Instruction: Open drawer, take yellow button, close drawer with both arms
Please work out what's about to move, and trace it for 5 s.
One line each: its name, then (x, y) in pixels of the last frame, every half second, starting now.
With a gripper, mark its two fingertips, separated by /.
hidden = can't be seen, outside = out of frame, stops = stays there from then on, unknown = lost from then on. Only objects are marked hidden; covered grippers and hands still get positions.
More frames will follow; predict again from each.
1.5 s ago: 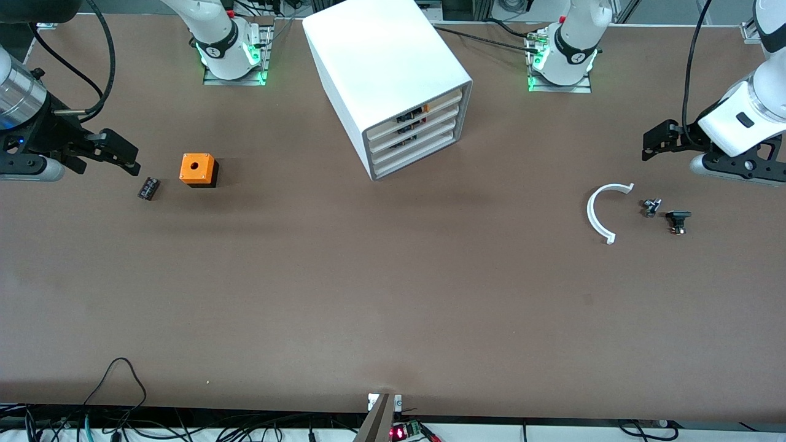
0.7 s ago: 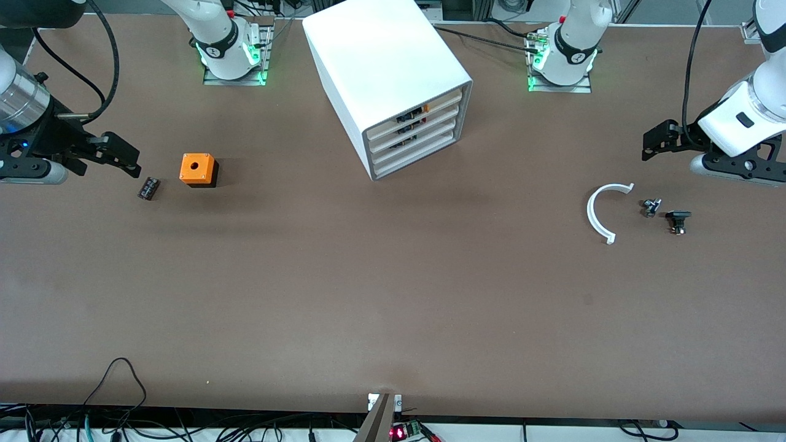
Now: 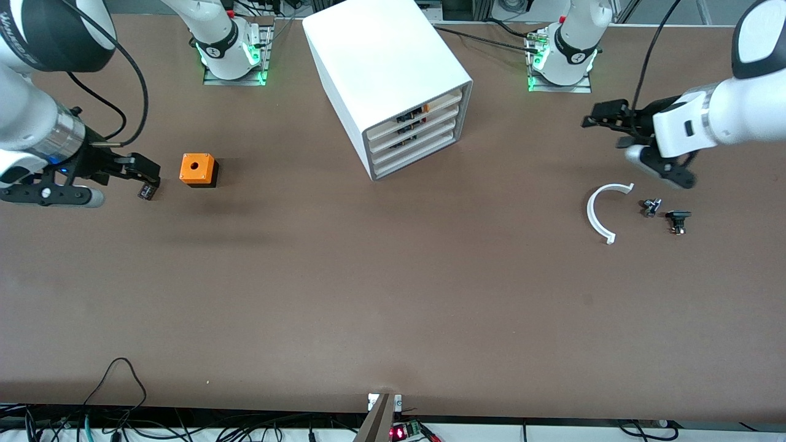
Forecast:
yellow push button: (411, 114) (411, 114) (411, 114) (411, 114) (411, 114) (411, 114) (431, 142) (445, 169) stops
white drawer: (397, 86) (397, 86) (397, 86) (397, 86) (397, 86) (397, 86) (415, 113) (429, 139) stops
robot's left gripper: (584, 123)/(616, 143) (529, 118)/(535, 145) (474, 116)/(475, 135) (446, 104)/(445, 116) (437, 96)/(437, 100) (438, 99)/(437, 102) (457, 130)/(458, 133) (471, 158)/(471, 160) (474, 164)/(474, 170) (490, 170)/(496, 182) (532, 180)/(556, 194)
robot's right gripper: (108, 180)/(155, 183) (118, 180)/(164, 182) (140, 181)/(184, 185) (169, 187)/(212, 195) (199, 193)/(240, 205) (220, 197)/(259, 213) (248, 197)/(285, 216) (298, 196)/(334, 218) (370, 178)/(401, 204) (410, 174)/(431, 204) (421, 168)/(439, 199)

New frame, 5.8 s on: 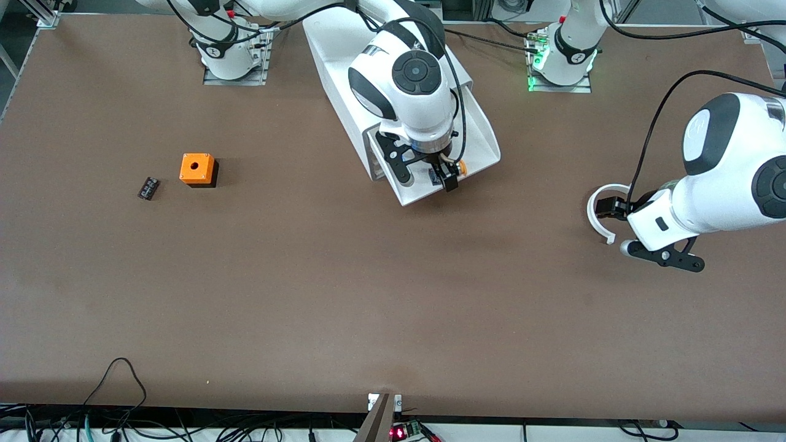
yellow push button: (447, 174) (446, 172) (452, 163) (429, 168) (372, 190) (295, 222) (223, 248) (189, 264) (191, 272) (198, 275) (200, 276)
white drawer: (431, 144) (431, 144) (431, 144) (431, 144) (431, 143) (429, 140) (422, 126) (407, 102) (399, 89) stops
robot's left gripper: (600, 213)/(642, 224) (596, 216)/(637, 226) (597, 225)/(639, 231) (579, 231)/(619, 227) (490, 232)/(523, 218) (442, 209)/(474, 195) (425, 185)/(457, 172) (410, 157)/(443, 145) (402, 142)/(434, 131) (401, 140)/(433, 129) (433, 157)/(468, 147)
robot's right gripper: (429, 155)/(446, 185) (434, 165)/(441, 178) (438, 162)/(445, 175) (427, 162)/(439, 174) (351, 196)/(366, 206) (274, 233)/(290, 240) (205, 255)/(222, 258) (169, 272)/(185, 272) (179, 280)/(194, 279) (188, 282)/(202, 281) (190, 283)/(203, 282)

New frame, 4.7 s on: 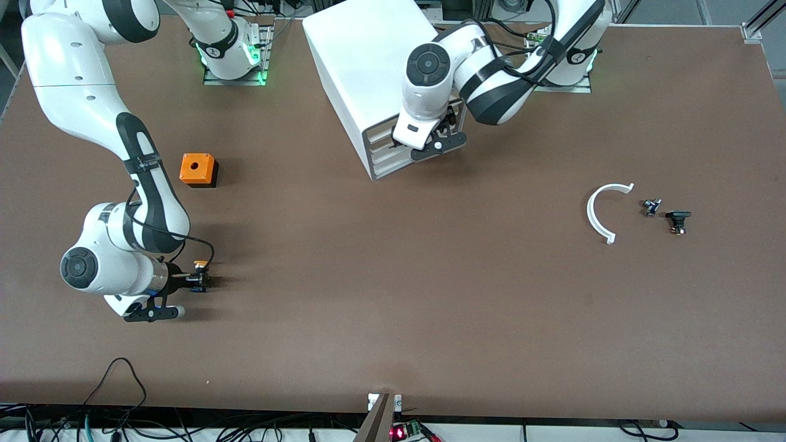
robot's left gripper: (406, 142)/(439, 130) (460, 169)/(499, 162) (542, 187)/(586, 189) (618, 191)/(666, 199) (644, 180)/(694, 185) (638, 172)/(687, 178) stops
robot's right gripper: (190, 283)/(203, 282) (190, 283)/(203, 282) (176, 285)/(208, 284) (144, 281)/(181, 283) (125, 253)/(165, 256) (103, 207)/(147, 212) (86, 172)/(133, 178) (90, 159)/(137, 163) (85, 158)/(134, 160) (83, 159)/(133, 159) (76, 159)/(130, 159)

